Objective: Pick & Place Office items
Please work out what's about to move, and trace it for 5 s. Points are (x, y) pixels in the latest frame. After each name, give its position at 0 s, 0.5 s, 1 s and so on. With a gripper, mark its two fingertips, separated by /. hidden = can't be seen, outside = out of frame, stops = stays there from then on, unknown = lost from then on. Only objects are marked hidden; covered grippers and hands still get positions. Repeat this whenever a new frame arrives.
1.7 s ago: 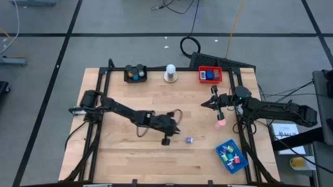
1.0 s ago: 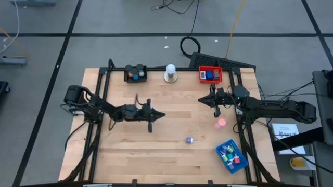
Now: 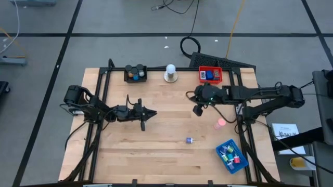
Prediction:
robot's right gripper: (190, 98)/(190, 98) (190, 115)/(191, 114) (191, 128)/(191, 128) (188, 143)/(189, 139) (188, 143)/(190, 135) (188, 144)/(190, 136) (189, 144)/(190, 140) (213, 153)/(215, 149) (231, 164)/(233, 160) (233, 167)/(237, 161) (234, 163)/(234, 162)

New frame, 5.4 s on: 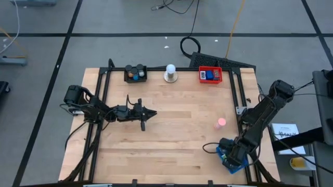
small bottle with pink cap: (220, 124) (220, 124) (220, 124) (220, 124) (221, 124) hidden (164, 105) stops
robot's left gripper: (157, 112)/(157, 113) (157, 112)/(157, 113) (157, 112)/(157, 113) (157, 112)/(157, 114) (157, 112)/(157, 114) (148, 108)/(148, 109) stops
robot's right gripper: (230, 160)/(230, 160) (224, 142)/(224, 142) (225, 134)/(230, 129) (219, 125)/(227, 119) (216, 123)/(221, 119) (205, 122)/(208, 118) (170, 111)/(172, 106) (160, 107)/(160, 102) (159, 106)/(160, 100) stops

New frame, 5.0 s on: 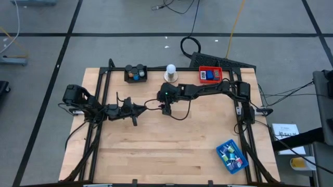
robot's left gripper: (147, 107)/(147, 109) (148, 111)/(148, 112) (154, 107)/(154, 108) (157, 102)/(157, 103) (160, 99)/(167, 106) (160, 95)/(168, 104) (161, 99)/(167, 105) (155, 87)/(159, 91) (140, 70)/(145, 73) stops
robot's right gripper: (158, 106)/(159, 99) (163, 103)/(164, 95) (184, 103)/(184, 102) (188, 104)/(188, 104) stops

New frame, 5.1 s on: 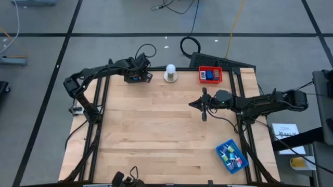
robot's left gripper: (139, 72)/(144, 75) (139, 72)/(144, 74) (140, 74)/(145, 77) (137, 72)/(145, 77) (138, 68)/(144, 72) (140, 71)/(143, 74) (130, 88)/(130, 88) (135, 80)/(135, 80) (138, 76)/(138, 76) (149, 85)/(149, 86) (151, 97)/(151, 97)
robot's right gripper: (188, 104)/(188, 104) (188, 104)/(188, 104) (188, 105)/(188, 105) (188, 105)/(188, 105) (188, 105)/(188, 105) (188, 105)/(188, 105) (188, 105)/(188, 105) (188, 105)/(188, 105) (188, 105)/(188, 105) (188, 104)/(188, 104) (203, 98)/(203, 98)

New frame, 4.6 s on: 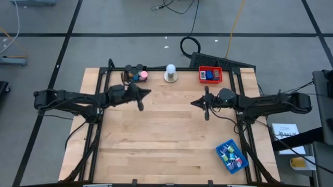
robot's left gripper: (151, 89)/(151, 89) (151, 96)/(151, 97) (145, 97)/(145, 97) (137, 98)/(137, 98) (131, 95)/(131, 96) (130, 95)/(130, 95) (130, 97)/(130, 97) (132, 100)/(132, 101) stops
robot's right gripper: (190, 103)/(190, 103) (206, 98)/(206, 98) (214, 96)/(214, 96) (211, 99)/(211, 99) stops

